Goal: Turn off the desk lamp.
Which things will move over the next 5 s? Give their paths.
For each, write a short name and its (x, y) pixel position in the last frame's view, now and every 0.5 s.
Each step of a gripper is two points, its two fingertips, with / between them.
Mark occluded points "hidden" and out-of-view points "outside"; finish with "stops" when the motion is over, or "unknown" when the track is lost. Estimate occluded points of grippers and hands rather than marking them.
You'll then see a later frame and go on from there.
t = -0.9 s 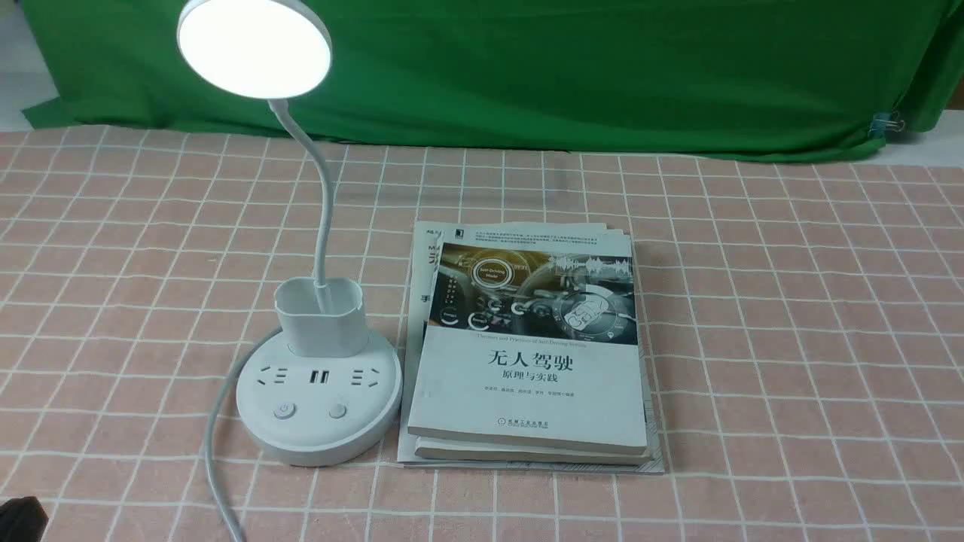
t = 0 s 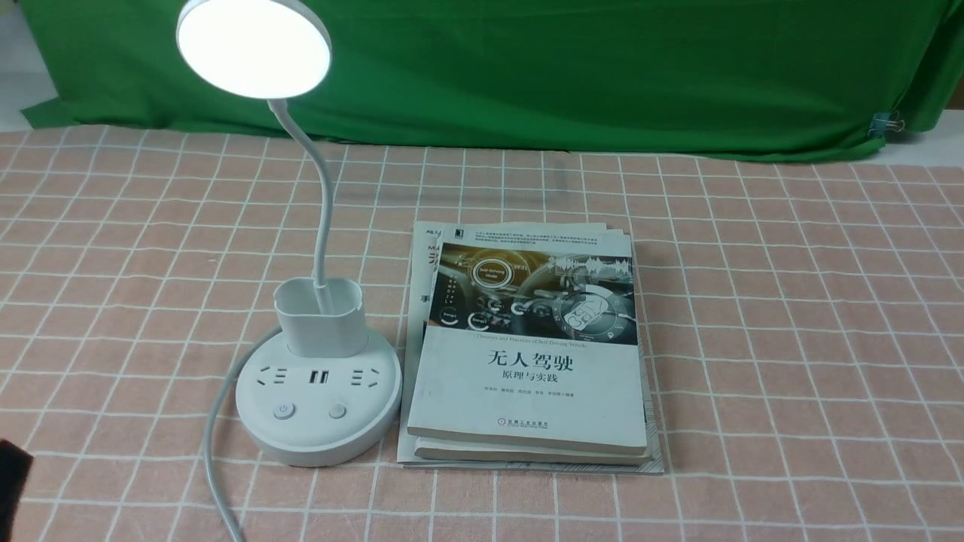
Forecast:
robot's left gripper: outside outside (171, 441)/(171, 441) (336, 377)/(336, 377) (351, 389)/(351, 389) (351, 356)/(351, 356) (354, 378)/(354, 378) (286, 367)/(286, 367) (192, 425)/(192, 425) (184, 433)/(184, 433) (6, 435)/(6, 435)

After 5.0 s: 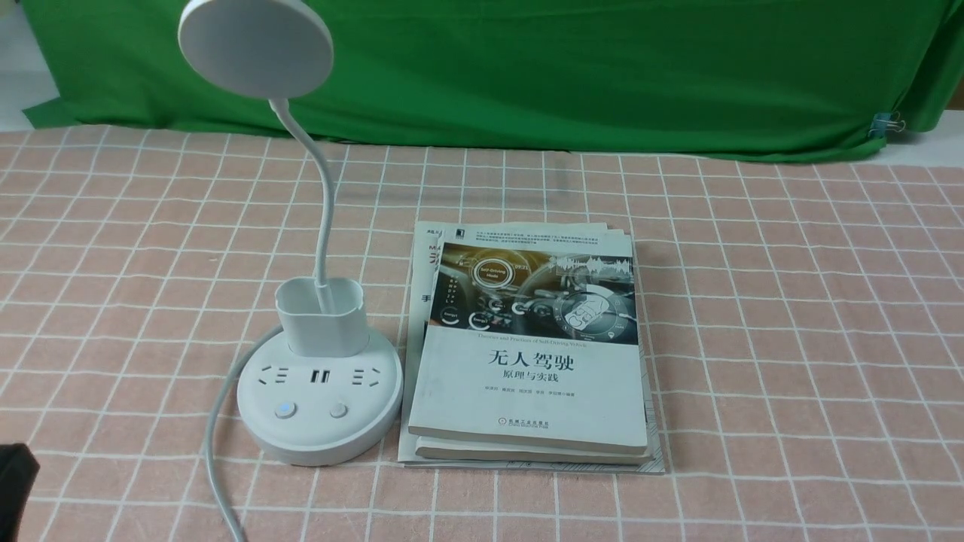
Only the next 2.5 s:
robot's left gripper: (6, 435)/(6, 435) (29, 490)/(29, 490) stops

